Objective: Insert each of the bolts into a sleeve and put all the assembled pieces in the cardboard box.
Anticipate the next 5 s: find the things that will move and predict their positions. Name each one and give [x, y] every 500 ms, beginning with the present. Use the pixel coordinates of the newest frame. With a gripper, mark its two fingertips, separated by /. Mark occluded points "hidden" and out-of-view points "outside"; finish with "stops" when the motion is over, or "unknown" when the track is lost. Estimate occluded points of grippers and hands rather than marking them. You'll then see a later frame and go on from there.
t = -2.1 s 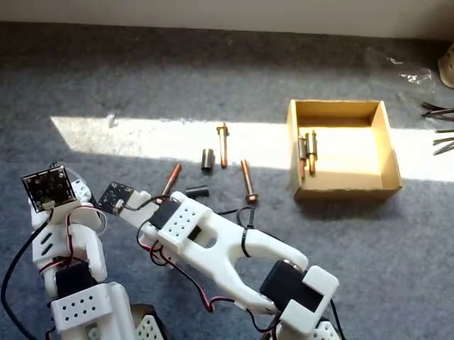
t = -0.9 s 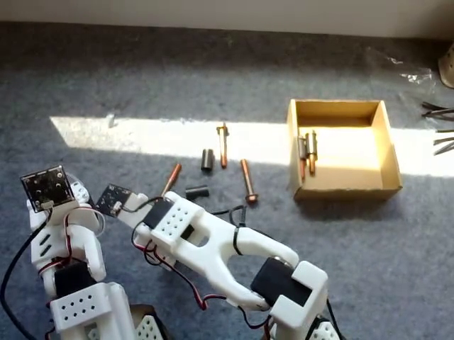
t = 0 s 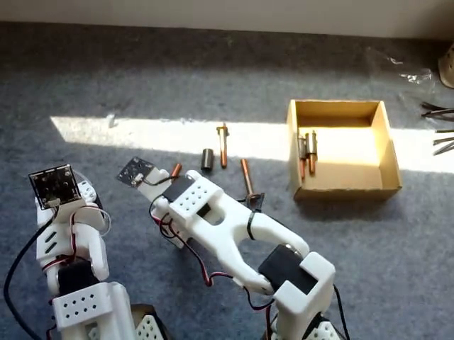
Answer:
black sleeve: hidden hidden hidden [248, 159] [259, 188] [262, 192] [264, 192] [270, 191] [274, 190] stops
left gripper: [57, 169]/[63, 168] [61, 171]/[66, 170] [61, 171]/[67, 170] [70, 170]/[75, 169] [97, 171]/[103, 171] [107, 170]/[126, 176] [117, 164]/[146, 175] [145, 156]/[175, 169] [152, 164]/[180, 171] [153, 172]/[178, 178] [152, 180]/[174, 187]
right gripper: [183, 227]/[192, 216] [192, 203]/[202, 194] [209, 173]/[221, 165] [238, 169]/[254, 162] [250, 196]/[267, 188] [254, 197]/[270, 191] [256, 196]/[272, 190] [261, 193]/[278, 189] [265, 192]/[282, 188] stops

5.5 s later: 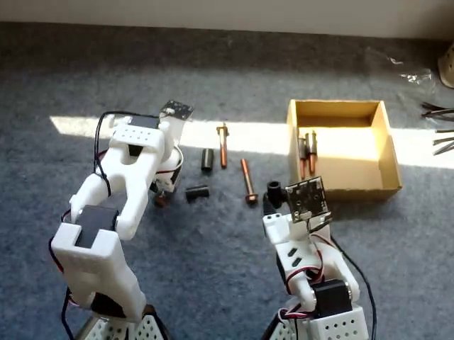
copper bolt: [168, 186] [167, 186] [164, 187] [163, 198] [162, 210] [166, 198] stops
left gripper: [151, 188]/[170, 196] [155, 192]/[170, 198] [152, 193]/[163, 199] [149, 199]/[154, 207] [145, 206]/[145, 215] [152, 194]/[152, 203] [152, 191]/[151, 205] [152, 159]/[162, 177] [140, 169]/[170, 173] [140, 192]/[166, 187] [146, 201]/[164, 191]

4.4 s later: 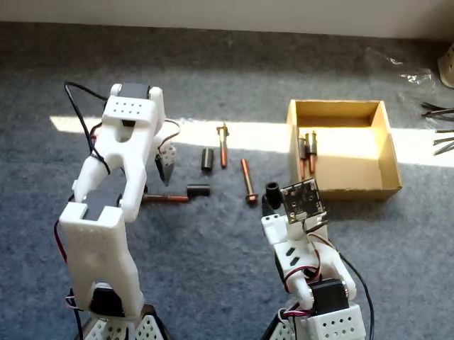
left gripper: [139, 190]/[167, 186] [145, 200]/[165, 191] [147, 206]/[160, 195] [148, 208]/[157, 196] [148, 207]/[155, 195] [148, 206]/[154, 194] [148, 205]/[153, 194] [148, 204]/[154, 194] [149, 204]/[154, 194] [149, 202]/[155, 195] [150, 199]/[158, 195]

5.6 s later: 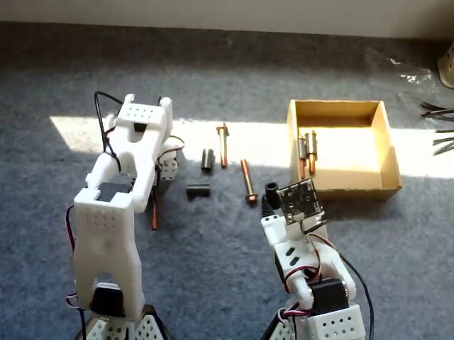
copper bolt: [155, 208] [148, 196] [148, 186] [153, 166] [152, 148] [150, 132] [166, 127] [165, 125] [188, 129] [193, 141] [197, 154]
black sleeve: [272, 195] [272, 195] [271, 187] [246, 190] [227, 191] [210, 193] [209, 186] [209, 184] [207, 188] [208, 189] [209, 191]
left gripper: [150, 196]/[160, 196] [146, 186]/[156, 188] [146, 175]/[156, 178] [151, 151]/[161, 154] [147, 137]/[159, 140] [142, 125]/[155, 127] [158, 120]/[172, 123] [155, 119]/[172, 118] [179, 123]/[196, 123] [184, 135]/[201, 136] [189, 148]/[206, 150]
right gripper: [264, 197]/[280, 192] [264, 197]/[280, 192] [262, 189]/[278, 183] [238, 193]/[253, 185] [219, 195]/[234, 186] [201, 197]/[217, 187] [200, 191]/[216, 181] [201, 190]/[218, 181] [199, 193]/[215, 184] [199, 195]/[215, 184] [199, 197]/[214, 183]

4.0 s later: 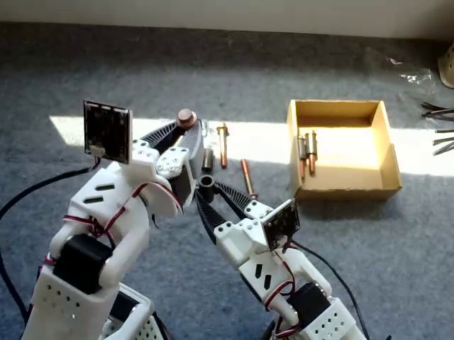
copper bolt: [188, 129] [193, 141] [197, 154] [197, 154] [194, 159] [202, 168] [204, 178] [205, 187] [213, 188] [234, 182] [285, 182]
black sleeve: [207, 188] [208, 189] [209, 191] [214, 186] [208, 192] [208, 193] [208, 193] [207, 194] [214, 191] [235, 185] [285, 187]
left gripper: [179, 123]/[196, 123] [184, 135]/[201, 136] [189, 148]/[206, 150] [189, 148]/[206, 150] [185, 153]/[202, 155] [194, 163]/[210, 164] [196, 172]/[212, 175] [196, 166]/[228, 181] [182, 151]/[223, 168] [168, 148]/[203, 157] [164, 160]/[172, 162]
right gripper: [199, 193]/[215, 184] [199, 195]/[215, 184] [199, 197]/[214, 183] [205, 194]/[220, 180] [199, 198]/[214, 184] [200, 198]/[214, 185] [200, 199]/[214, 186] [200, 199]/[214, 186] [204, 197]/[220, 184] [226, 187]/[243, 179] [277, 186]/[294, 183]

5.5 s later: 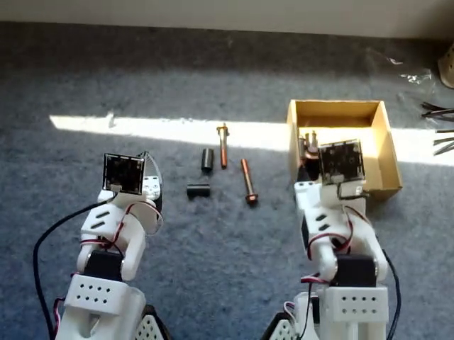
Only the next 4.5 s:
copper bolt: [312, 163] [327, 149] [328, 155] [332, 154] [336, 153] hidden [323, 154] stops
black sleeve: [312, 167] [327, 145] hidden hidden hidden hidden [323, 144] stops
left gripper: [141, 154]/[148, 152] [141, 154]/[148, 152] [142, 155]/[148, 154] [142, 155]/[148, 154] [142, 155]/[148, 154] [137, 155]/[143, 154] [116, 155]/[122, 153] [93, 155]/[99, 154] [81, 157]/[88, 155] [79, 157]/[86, 156]
right gripper: [303, 168]/[320, 166] [319, 146]/[335, 146] [322, 146]/[337, 147] [325, 145]/[340, 146] [328, 145]/[347, 146] [297, 128]/[321, 124] [249, 147]/[273, 139] [216, 188]/[232, 171] [207, 204]/[212, 181] [200, 204]/[202, 181]

